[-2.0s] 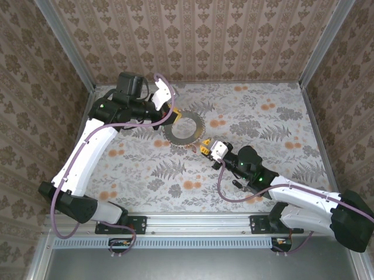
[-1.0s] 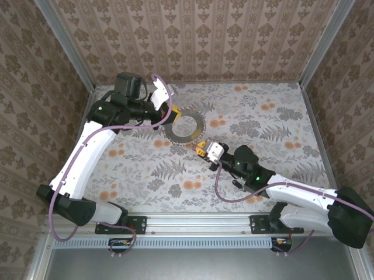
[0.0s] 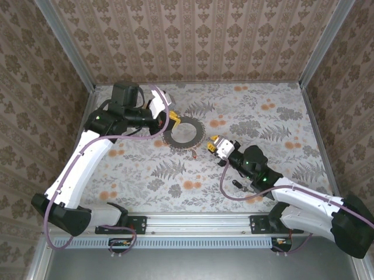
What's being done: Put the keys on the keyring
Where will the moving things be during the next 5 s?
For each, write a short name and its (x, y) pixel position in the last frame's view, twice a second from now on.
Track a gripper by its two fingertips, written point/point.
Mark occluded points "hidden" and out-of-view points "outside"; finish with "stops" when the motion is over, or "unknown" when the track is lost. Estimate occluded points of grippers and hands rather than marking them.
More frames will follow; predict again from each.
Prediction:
key with red tag: (194, 154) (196, 155) (196, 153) (197, 151) (198, 148) (199, 146) (197, 148) stops
robot's right gripper: (208, 142)/(211, 138) (208, 145)/(211, 140) (207, 148)/(209, 144) (203, 147)/(205, 144) (204, 147)/(205, 143) (199, 151)/(201, 147) (207, 140)/(210, 137) (209, 140)/(211, 136) (203, 141)/(205, 138) (201, 144)/(202, 141) (200, 146)/(202, 144)

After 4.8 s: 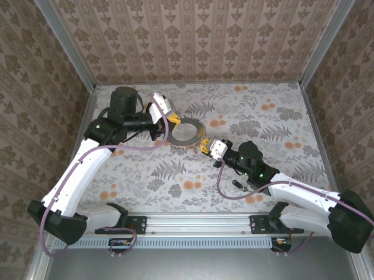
key with red tag: (196, 150) (196, 150) (197, 150) (196, 149) (195, 149) (194, 148) (192, 149) (190, 151) (189, 153) (188, 154) (189, 150)
robot's right gripper: (200, 145)/(202, 142) (201, 146)/(203, 143) (200, 145)/(201, 142) (198, 145)/(199, 143) (197, 144)/(198, 142) (199, 143)/(201, 140) (201, 143)/(203, 140) (200, 143)/(202, 140) (196, 147)/(198, 144) (195, 149)/(196, 146) (192, 146)/(194, 143)

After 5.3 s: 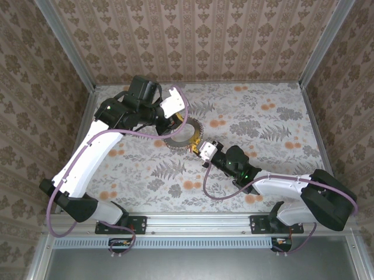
large metal keyring disc: (183, 133) (182, 132) (184, 134) (189, 145) (192, 155) (195, 160) (198, 160) (200, 161) (200, 164) stops
key with red tag: (190, 149) (190, 149) (199, 152) (179, 155) (191, 163) (191, 173) (192, 175) (195, 176) (198, 178) stops
key with green tag: hidden hidden (164, 138) (171, 153) (181, 166) (181, 170) (186, 171) (190, 170) stops
robot's left gripper: (182, 120)/(182, 121) (179, 118)/(180, 119) (175, 121)/(176, 121) (170, 128)/(178, 128) (167, 126)/(174, 129) (196, 145)/(197, 152) (197, 147)/(198, 155) (198, 144)/(199, 152) (195, 145)/(195, 147) (194, 146)/(194, 154) (196, 147)/(196, 155)
robot's right gripper: (193, 144)/(194, 141) (194, 141)/(195, 141) (201, 142)/(202, 142) (203, 145)/(203, 145) (203, 146)/(203, 146) (202, 149)/(202, 148) (202, 147)/(202, 147) (201, 148)/(201, 147) (202, 152)/(202, 151) stops

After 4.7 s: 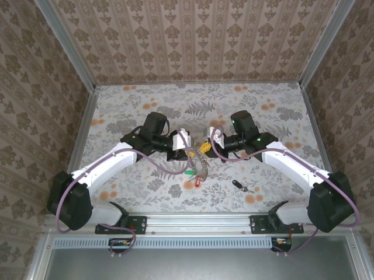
large metal keyring disc: (199, 165) (202, 165) (201, 163) (201, 161) (200, 159) (197, 159) (197, 159) (198, 158) stops
key with red tag: (196, 180) (198, 181) (200, 178) (203, 174) (205, 170) (202, 169) stops
robot's left gripper: (194, 147)/(194, 154) (197, 150)/(197, 154) (196, 150)/(196, 150) (189, 135)/(192, 140) (186, 136)/(187, 140) (192, 145)/(192, 150) (194, 146)/(194, 152) (197, 147)/(197, 153) (197, 148)/(197, 150) (197, 148)/(197, 148) (194, 145)/(194, 145)
robot's right gripper: (200, 152)/(200, 151) (201, 153)/(201, 152) (202, 151)/(202, 151) (200, 152)/(200, 151) (200, 152)/(200, 151) (200, 148)/(200, 147) (200, 149)/(200, 148) (199, 148)/(199, 148) (199, 147)/(199, 147) (200, 149)/(201, 144) (225, 142)/(230, 142)

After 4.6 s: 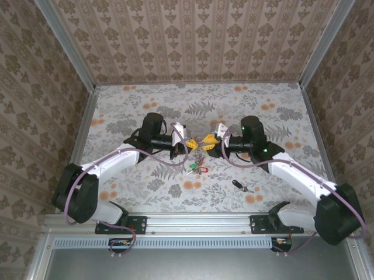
large metal keyring disc: (199, 156) (197, 155) (195, 154) (193, 154) stops
key with black tag: (242, 187) (242, 187) (242, 187) (242, 187) (242, 188) (235, 184) (217, 171) (217, 171) (217, 171) (219, 171) (221, 169)
robot's left gripper: (197, 147)/(197, 147) (194, 144)/(194, 144) (193, 143)/(193, 143) (193, 145)/(193, 145) (192, 145)/(192, 145) (192, 145)/(192, 145) stops
robot's right gripper: (202, 147)/(204, 141) (231, 154)/(236, 155) (241, 181)/(248, 183) (241, 185)/(246, 187) (240, 186)/(246, 188) (232, 181)/(236, 182) (216, 168)/(223, 169) (215, 166)/(222, 165) (218, 169)/(223, 168) (220, 167)/(221, 167) (222, 165)/(224, 165)

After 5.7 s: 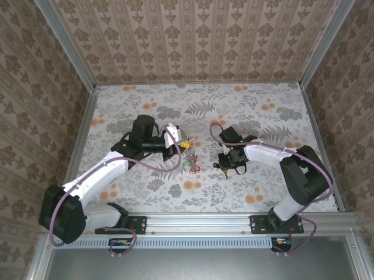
large metal keyring disc: (191, 154) (191, 154) (191, 154) (191, 154) (192, 154) (194, 155) (199, 157) stops
key with red tag: (197, 164) (197, 164) (197, 164) (197, 164) (198, 165) (200, 166) (204, 168) stops
key with green tag: (185, 166) (185, 166) (185, 166) (185, 166) (186, 166) (188, 167) (193, 166) stops
key with black tag: (221, 169) (221, 169) (222, 169) (223, 169) (224, 165) (223, 152) (213, 152) (207, 153) (205, 152) (204, 152) (203, 155)
robot's left gripper: (189, 145)/(189, 145) (189, 145)/(189, 145) (189, 145)/(189, 145) (189, 146)/(189, 146) (189, 145)/(189, 145) (193, 147)/(193, 147) (199, 150)/(199, 150) stops
robot's right gripper: (223, 166)/(225, 166) (223, 166)/(225, 166) (223, 167)/(225, 166) (223, 166)/(225, 166) (225, 163)/(225, 163) (226, 144)/(226, 143) (213, 145)/(213, 145) (204, 151)/(204, 150) (201, 149)/(201, 149) (200, 146)/(200, 146) (204, 145)/(204, 145)

